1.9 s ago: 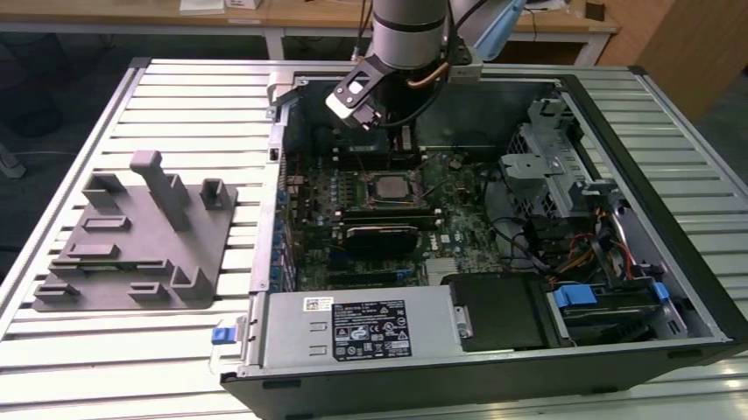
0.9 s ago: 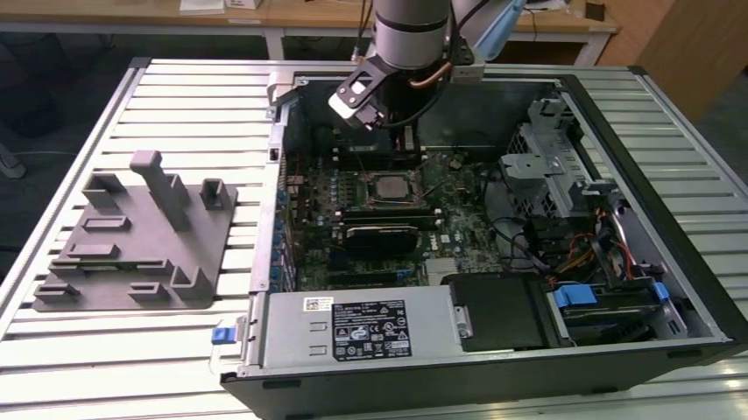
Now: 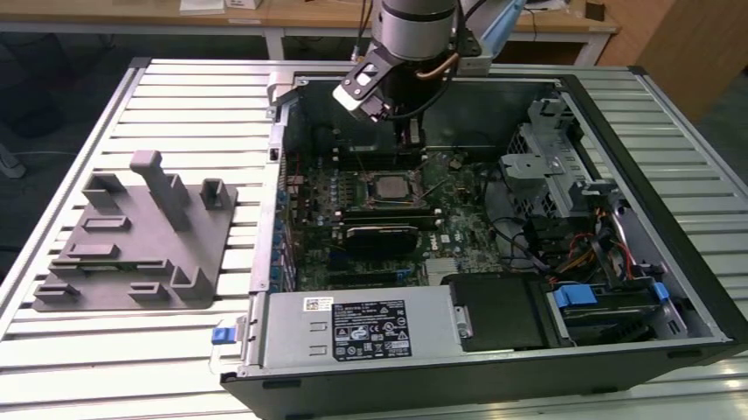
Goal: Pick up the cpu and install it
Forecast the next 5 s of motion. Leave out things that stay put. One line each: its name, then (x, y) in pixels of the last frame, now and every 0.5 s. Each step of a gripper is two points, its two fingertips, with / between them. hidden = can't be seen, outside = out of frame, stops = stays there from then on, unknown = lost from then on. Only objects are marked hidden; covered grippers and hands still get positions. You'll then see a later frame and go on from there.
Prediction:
gripper: (402, 160)/(402, 160) (403, 156)/(403, 155) (408, 156)/(408, 155) (417, 156)/(416, 155) (424, 156)/(424, 155) (432, 155)/(432, 155) (440, 155)/(440, 155) (448, 155)/(448, 155) (454, 155)/(454, 155) stops

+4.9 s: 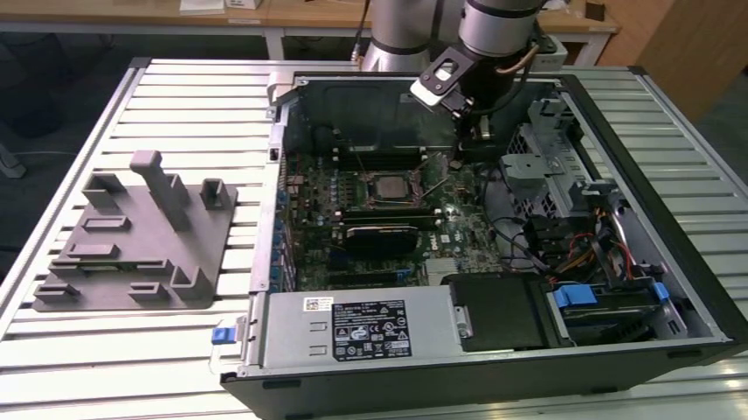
metal CPU socket load plate: (421, 176) (421, 176) (421, 176) (421, 176) (420, 175) (419, 175) (418, 174) (416, 173) (415, 172) (411, 172) (405, 173)
thin metal socket lever: (436, 187) (436, 187) (436, 187) (436, 186) (434, 185) (431, 184) (427, 182) (425, 181) stops
gripper: (459, 157)/(459, 157) (459, 161)/(459, 161) (457, 165)/(457, 164) (456, 166)/(455, 165) (449, 166)/(449, 165) (442, 166)/(442, 166) (437, 166)/(437, 166) (433, 166)/(433, 166) (430, 166)/(430, 166) stops

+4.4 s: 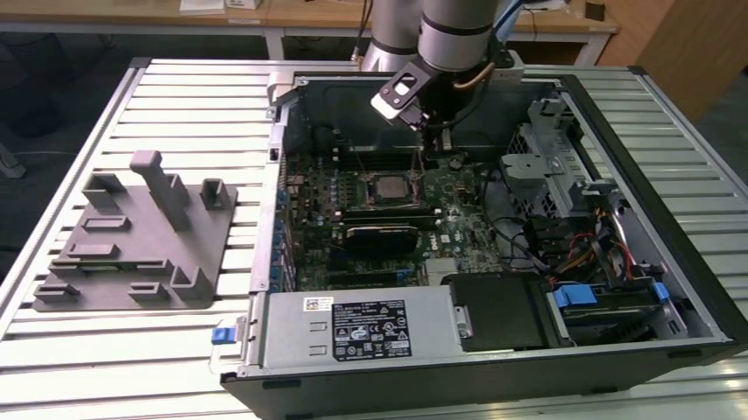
metal CPU socket load plate: (413, 171) (406, 173) (395, 183) stops
thin metal socket lever: (422, 180) (421, 180) (421, 180) (420, 180) (418, 180) (416, 180) (414, 181) (411, 182) (408, 183) stops
gripper: (428, 167)/(428, 166) (426, 167)/(426, 167) (426, 167)/(425, 167) (425, 167)/(425, 167) (423, 168)/(423, 167) (419, 169)/(418, 169) (413, 171)/(413, 171) (407, 172)/(407, 172) (402, 173)/(401, 173) (397, 175)/(397, 174) (396, 177)/(396, 177)

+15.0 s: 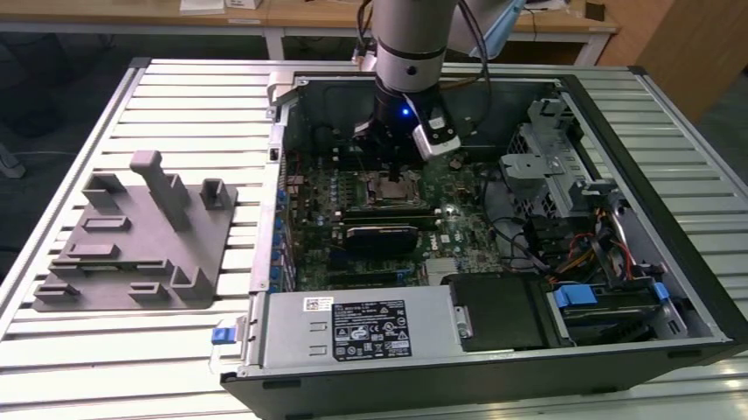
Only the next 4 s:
gripper: (393, 178)/(392, 178) (393, 179)/(393, 179) (392, 180)/(392, 180) (387, 181)/(387, 181) (383, 182)/(383, 182) (379, 183)/(378, 183) (377, 185)/(377, 185) stops

